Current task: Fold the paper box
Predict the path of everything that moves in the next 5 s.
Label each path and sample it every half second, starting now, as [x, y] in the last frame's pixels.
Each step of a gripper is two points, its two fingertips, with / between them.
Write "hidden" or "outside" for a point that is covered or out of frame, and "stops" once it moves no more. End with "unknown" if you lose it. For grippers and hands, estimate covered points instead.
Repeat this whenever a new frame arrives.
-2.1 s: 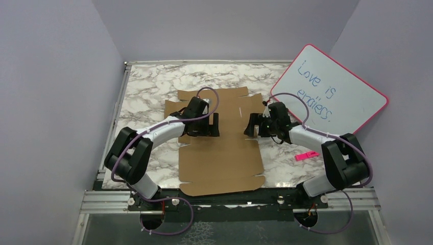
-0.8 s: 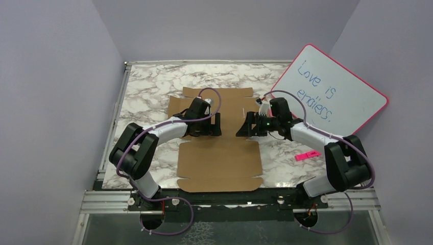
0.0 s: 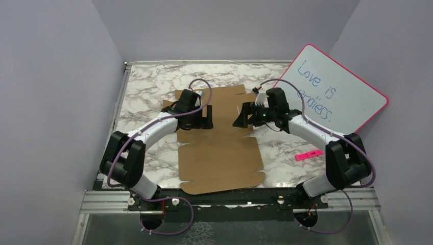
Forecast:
brown cardboard box: [217, 138] [217, 138] [217, 138] [218, 139] [216, 142] [214, 143] [214, 143] [212, 146] [214, 145] [222, 140] [224, 132]
robot's left gripper: [195, 125]/[212, 126] [155, 109]/[171, 104] [162, 104]/[171, 100] [168, 104]/[169, 103] [173, 96]/[173, 96] [180, 94]/[180, 94] [181, 93]/[181, 93] [181, 93]/[181, 93] [175, 94]/[177, 94] [172, 97]/[176, 97] [167, 86]/[175, 86]
robot's right gripper: [234, 124]/[246, 122] [231, 113]/[243, 109] [227, 112]/[239, 107] [225, 106]/[236, 100] [224, 93]/[233, 81] [224, 93]/[230, 82] [227, 98]/[229, 92] [227, 96]/[227, 96] [229, 95]/[229, 95] [231, 88]/[231, 88] [231, 85]/[231, 85]

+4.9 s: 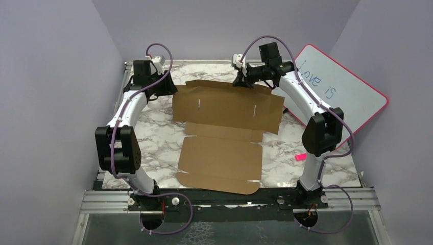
robot's left gripper: [168, 90]/[176, 89] [166, 79]/[176, 79] [168, 93]/[178, 92] [168, 100]/[178, 99] [176, 99]/[186, 98] [188, 101]/[196, 100] [190, 106]/[197, 104] [180, 109]/[193, 106] [164, 118]/[178, 110] [153, 106]/[171, 105] [163, 102]/[170, 103]
robot's right gripper: [232, 85]/[232, 85] [226, 83]/[226, 83] [223, 94]/[223, 93] [226, 97]/[226, 97] [224, 96]/[224, 96] [224, 97]/[224, 97] [223, 102]/[223, 102] [222, 105]/[222, 105] stops

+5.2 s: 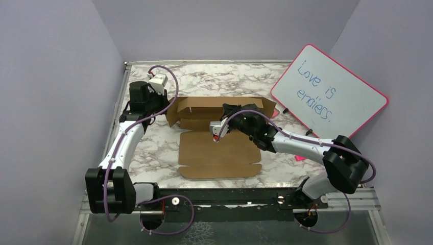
robot's left gripper: [167, 103]/[169, 103] [172, 108]/[172, 108] [181, 106]/[181, 106] [187, 95]/[187, 95] [188, 106]/[189, 106] [189, 111]/[192, 111] [178, 106]/[189, 105] [154, 103]/[170, 103] [167, 112]/[182, 116] [175, 108]/[188, 115] [179, 105]/[191, 111]
robot's right gripper: [223, 106]/[223, 106] [223, 102]/[223, 102] [223, 97]/[223, 97] [222, 96]/[222, 96] [221, 109]/[221, 109] [220, 113]/[220, 113] stops

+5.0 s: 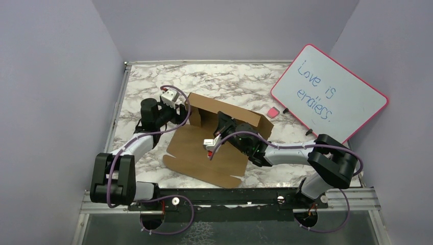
brown cardboard box: [216, 140] [212, 139] [212, 139] [212, 138] [211, 138] [209, 138] [209, 138] [209, 138] [207, 138] stops
robot's left gripper: [179, 105]/[191, 111] [183, 104]/[193, 108] [186, 103]/[196, 107] [189, 104]/[194, 105] [183, 104]/[188, 104] [180, 105]/[185, 103] [178, 107]/[184, 104] [175, 109]/[187, 105] [176, 119]/[193, 114] [166, 105]/[186, 101] [163, 96]/[182, 94]
robot's right gripper: [217, 113]/[217, 113] [217, 113]/[217, 113] [216, 112]/[216, 112] [214, 114]/[214, 114] [211, 114]/[211, 114] [210, 112]/[210, 112] [210, 111]/[210, 111] [211, 112]/[211, 110] [215, 113]/[217, 104] [228, 114]/[238, 103] [233, 114]/[245, 110]

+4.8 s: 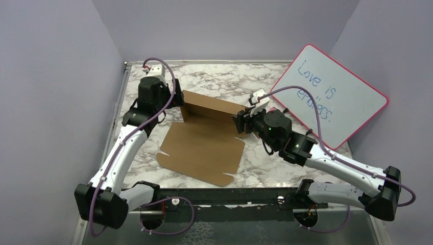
robot's left gripper: [163, 97]/[183, 95] [169, 96]/[186, 96] [176, 98]/[190, 99] [176, 103]/[188, 104] [163, 102]/[179, 103] [180, 104]/[197, 108] [210, 126]/[226, 133] [223, 129]/[238, 138] [228, 125]/[240, 133] [227, 118]/[238, 122] [217, 119]/[226, 122]
robot's right gripper: [233, 115]/[245, 109] [233, 111]/[243, 109] [233, 110]/[240, 109] [231, 103]/[236, 104] [230, 101]/[239, 100] [248, 105]/[259, 103] [250, 109]/[260, 106] [250, 109]/[252, 108] [250, 109]/[250, 109] stops

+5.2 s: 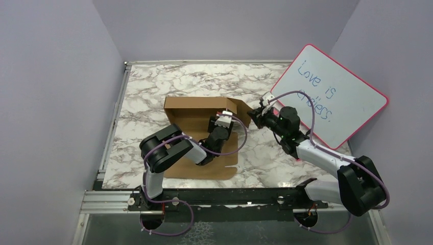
brown cardboard box: [202, 137] [196, 137] [193, 137] [193, 137] [191, 137] [189, 137] [187, 137] [190, 138] stops
robot's left gripper: [216, 120]/[226, 122] [212, 125]/[222, 127] [211, 125]/[220, 127] [213, 126]/[222, 128] [214, 126]/[223, 129] [211, 125]/[221, 127] [202, 133]/[210, 135] [207, 136]/[214, 137] [209, 140]/[215, 142] [206, 141]/[214, 142] [190, 100]/[201, 102]
robot's right gripper: [248, 111]/[249, 111] [255, 99]/[261, 95] [246, 110]/[251, 106] [232, 121]/[234, 116] [227, 122]/[229, 117] [227, 124]/[228, 119] [224, 122]/[225, 116] [216, 121]/[218, 115] [216, 120]/[218, 114] [215, 121]/[218, 116] [213, 116]/[216, 110]

